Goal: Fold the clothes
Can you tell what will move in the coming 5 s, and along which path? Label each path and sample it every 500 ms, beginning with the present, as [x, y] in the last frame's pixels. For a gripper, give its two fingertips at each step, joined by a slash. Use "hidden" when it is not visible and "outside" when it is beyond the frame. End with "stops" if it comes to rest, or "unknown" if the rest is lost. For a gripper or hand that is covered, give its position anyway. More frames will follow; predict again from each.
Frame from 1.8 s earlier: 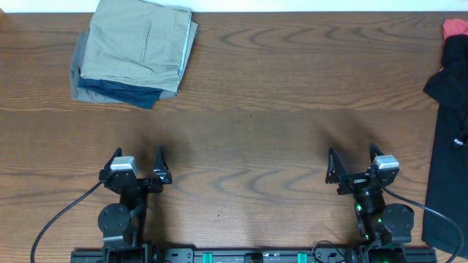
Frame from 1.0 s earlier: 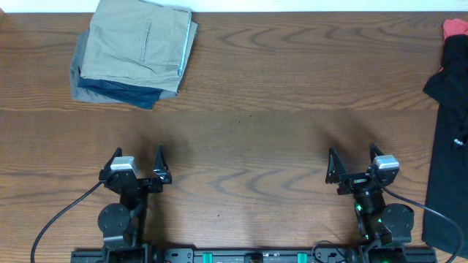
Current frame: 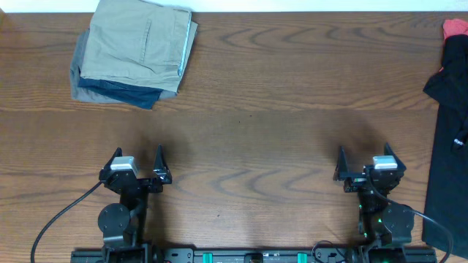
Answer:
black polo shirt with white logo: [455, 143] [455, 143] [455, 143] [455, 143] [455, 143] [455, 143] [455, 143] [455, 143] [455, 143] [423, 135] [301, 131]
robot's right gripper: [342, 146]/[384, 144] [313, 161]/[338, 144] [339, 147]/[378, 123] [424, 49]/outside outside outside [466, 138]/outside outside outside [368, 43]/[368, 43] [210, 97]/[210, 97]

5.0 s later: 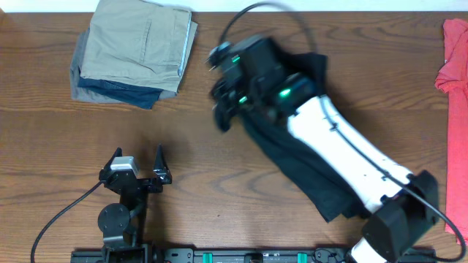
black polo shirt with white logo: [301, 131] [281, 132] [276, 133] [276, 133] [276, 133] [276, 133] [276, 133] [276, 133] [276, 133] [276, 132] [275, 129]
robot's right gripper: [210, 97]/[210, 97] [190, 130]/[217, 111] [288, 103]/[322, 108] [328, 130]/[369, 146] [336, 176]/[374, 195] [325, 192]/[354, 211] [320, 203]/[344, 222] [317, 205]/[339, 228] [320, 204]/[334, 223] [328, 211]/[328, 211] [365, 177]/[365, 177]

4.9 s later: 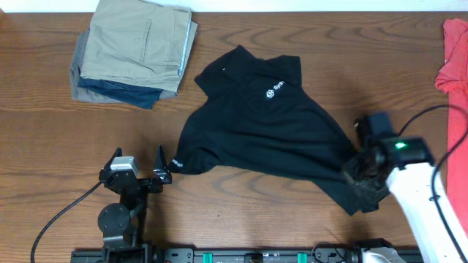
black polo shirt with white logo: [275, 129] [274, 128] [273, 127] [273, 127] [273, 127] [273, 127] [273, 127] [273, 127] [273, 127] [271, 128] [265, 140]
robot's left gripper: [123, 148]/[160, 146] [123, 148]/[161, 146] [145, 146]/[177, 149] [153, 137]/[186, 138] [171, 133]/[204, 135] [178, 123]/[210, 125] [175, 132]/[204, 133] [184, 136]/[211, 140] [188, 139]/[204, 141] [195, 144]/[196, 144] [175, 125]/[176, 125]
robot's right gripper: [357, 185]/[357, 185] [376, 170]/[376, 170] [372, 168]/[372, 168] [370, 165]/[370, 165] [369, 163]/[369, 163] [367, 163]/[367, 163] [367, 163]/[367, 163] [367, 163]/[367, 163] [367, 164]/[367, 164] [368, 164]/[368, 164] [388, 144]/[388, 144]

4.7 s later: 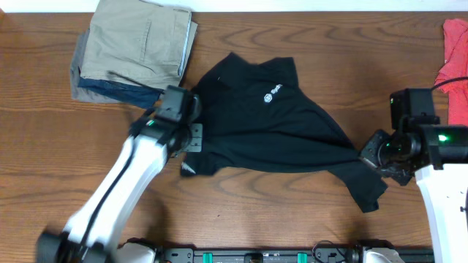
black polo shirt with white logo: [269, 129] [262, 148] [219, 175] [257, 140] [286, 112] [285, 115] stops
robot's left gripper: [191, 137]/[191, 137] [153, 124]/[154, 124] [82, 148]/[84, 148] [158, 59]/[159, 59] [199, 36]/[229, 32] [180, 59]/[218, 55] [148, 114]/[192, 113] [142, 151]/[186, 148] [171, 176]/[206, 168] [184, 177]/[215, 170] [191, 182]/[213, 176]
robot's right gripper: [373, 161]/[373, 161] [408, 137]/[408, 137] outside [450, 88]/[450, 88] [385, 37]/[419, 56] [372, 68]/[410, 84] [381, 66]/[421, 90] [390, 116]/[431, 143] [373, 135]/[410, 159] stops

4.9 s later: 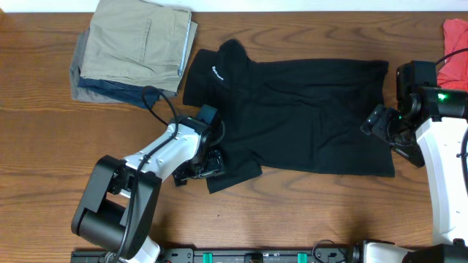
black polo shirt with white logo: [285, 115] [281, 120] [278, 123] [278, 123] [278, 123] [277, 126] [277, 133] [280, 140] [282, 131] [279, 127] [279, 125]
robot's left gripper: [186, 182]/[215, 175] [203, 181]/[204, 181] [197, 182]/[198, 182] [197, 182]/[198, 182] [197, 182]/[198, 182] [197, 183]/[198, 183] [191, 188]/[192, 188] [190, 190]/[191, 190] [194, 151]/[195, 151] [192, 139]/[193, 139] [192, 126]/[193, 126]
robot's right gripper: [373, 131]/[409, 155] [371, 133]/[408, 157] [376, 143]/[407, 170] [384, 169]/[398, 189] [377, 170]/[389, 189] [376, 176]/[383, 185] [385, 191]/[385, 191] [402, 187]/[402, 187] [404, 170]/[404, 170] [396, 153]/[396, 153] [385, 142]/[385, 142]

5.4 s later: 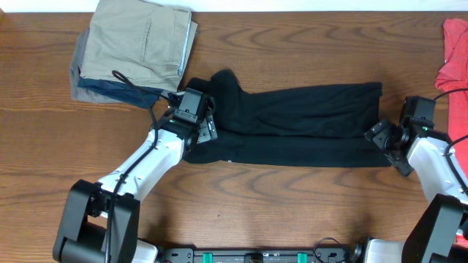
robot's left gripper: [174, 132]/[205, 126] [185, 88]/[219, 90] [189, 102]/[215, 103] [198, 102]/[211, 103] [196, 106]/[210, 106] [201, 106]/[202, 106] [196, 93]/[197, 93] [199, 104]/[200, 104] stops
robot's right gripper: [375, 136]/[400, 162] [371, 115]/[400, 138] [352, 119]/[383, 137] [347, 119]/[378, 137] [347, 121]/[378, 138] [351, 120]/[382, 137] [365, 111]/[396, 130] [360, 110]/[390, 130] [345, 97]/[372, 114] [360, 89]/[384, 104] [361, 87]/[378, 99]

